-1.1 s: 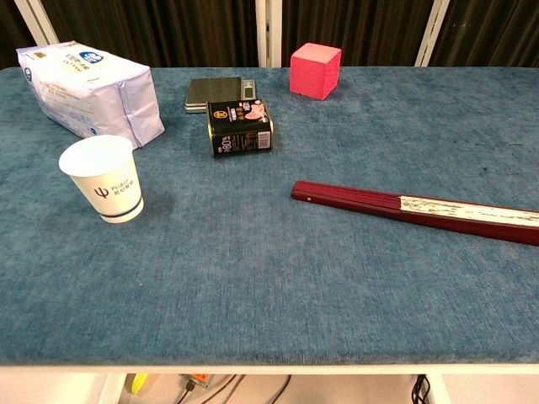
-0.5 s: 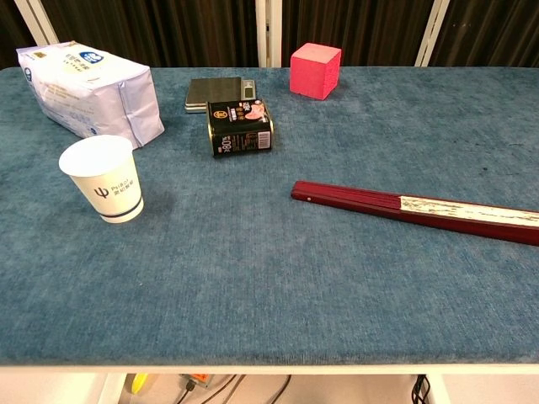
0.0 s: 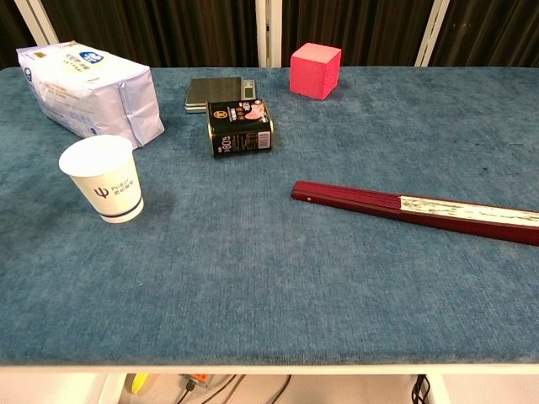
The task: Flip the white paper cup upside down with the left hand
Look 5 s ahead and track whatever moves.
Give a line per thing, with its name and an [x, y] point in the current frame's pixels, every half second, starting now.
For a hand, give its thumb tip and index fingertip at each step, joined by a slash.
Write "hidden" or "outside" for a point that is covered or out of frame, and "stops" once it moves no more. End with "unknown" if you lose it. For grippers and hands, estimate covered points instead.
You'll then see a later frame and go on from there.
white paper cup: [106, 177] [106, 177] [106, 177] [107, 178] [108, 178] [108, 171] [108, 162] [107, 180] [95, 189] [100, 181] [113, 167]
left robot hand: outside [23, 205]/[74, 97] [51, 207]/[119, 122] [67, 203]/[131, 138] [81, 195]/[127, 142] [89, 187]/[116, 140] [93, 182]/[104, 138] [92, 202]/[102, 153] [87, 211]/[107, 129] [80, 203]/[104, 110] [93, 201]/[143, 123]

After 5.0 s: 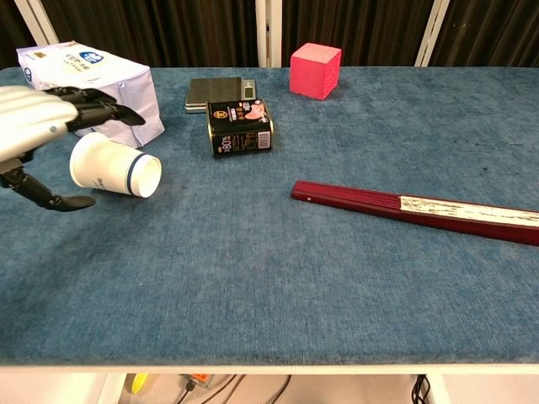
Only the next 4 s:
white paper cup: [113, 167] [111, 169] [111, 169] [111, 167] [97, 153] [76, 156] [61, 171] [63, 176] [63, 176]
left robot hand: [93, 201]/[143, 123] [119, 185]/[182, 135] [118, 198]/[163, 157] [123, 194]/[158, 157] [107, 164]/[128, 123] [79, 156]/[92, 114] [59, 170]/[67, 130] [44, 161]/[39, 68] outside

